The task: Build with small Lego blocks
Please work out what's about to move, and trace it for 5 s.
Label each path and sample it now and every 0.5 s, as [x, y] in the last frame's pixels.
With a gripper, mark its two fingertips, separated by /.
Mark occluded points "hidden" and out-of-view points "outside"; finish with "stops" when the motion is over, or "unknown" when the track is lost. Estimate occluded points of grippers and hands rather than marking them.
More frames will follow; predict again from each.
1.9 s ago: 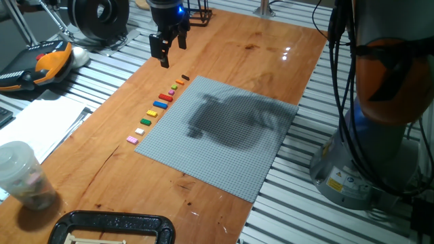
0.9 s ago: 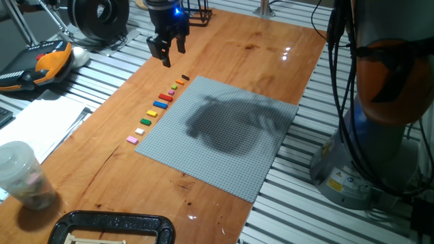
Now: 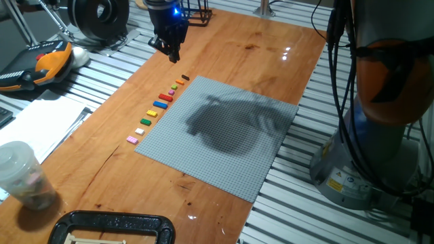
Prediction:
gripper: [175, 60]/[177, 58] [175, 60]/[177, 58] [175, 60]/[177, 58] [175, 60]/[177, 58] [173, 60]/[177, 57] [168, 58]/[175, 53] [166, 60]/[173, 54] stops

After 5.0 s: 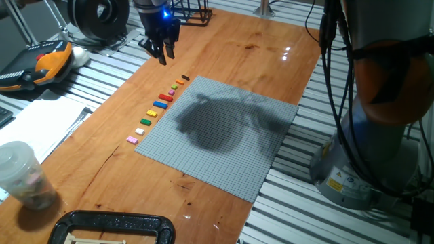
gripper: [165, 62]/[172, 57] [161, 63]/[170, 56] [159, 64]/[169, 55] [158, 64]/[167, 55] [160, 62]/[169, 54] [160, 61]/[170, 53] [159, 61]/[170, 53] [159, 61]/[170, 53] [164, 61]/[173, 53] [172, 63]/[180, 55] [175, 68]/[183, 60]

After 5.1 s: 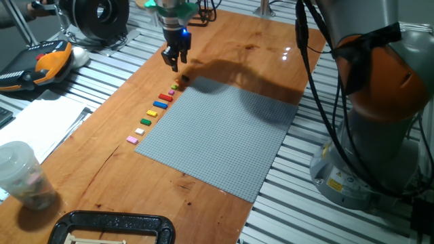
gripper: [176, 70]/[184, 62] [180, 72]/[184, 68] [179, 76]/[186, 69] [182, 77]/[188, 71] [183, 77]/[187, 73] [183, 78]/[188, 74] [184, 80]/[188, 75] [184, 80]/[189, 76] [184, 80]/[189, 76] [186, 79]/[187, 78] [186, 76]/[187, 75]

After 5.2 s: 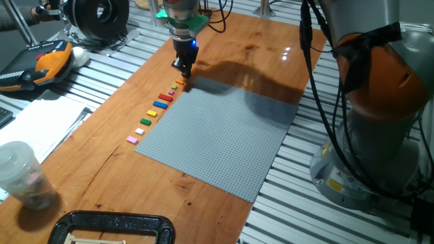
dark brown Lego brick: [186, 75] [189, 77] [192, 81] [193, 81] [194, 82] [194, 82] [194, 82] [195, 83] [197, 84] [199, 85] [200, 86]
gripper: [186, 77]/[188, 75] [189, 79]/[190, 78] [192, 81]/[193, 80] [193, 82]/[194, 81] [193, 83]/[195, 82] [193, 83]/[195, 82] [194, 83]/[195, 82] [194, 84]/[195, 82] [197, 85]/[199, 84] [199, 86]/[200, 84] [200, 87]/[202, 86]

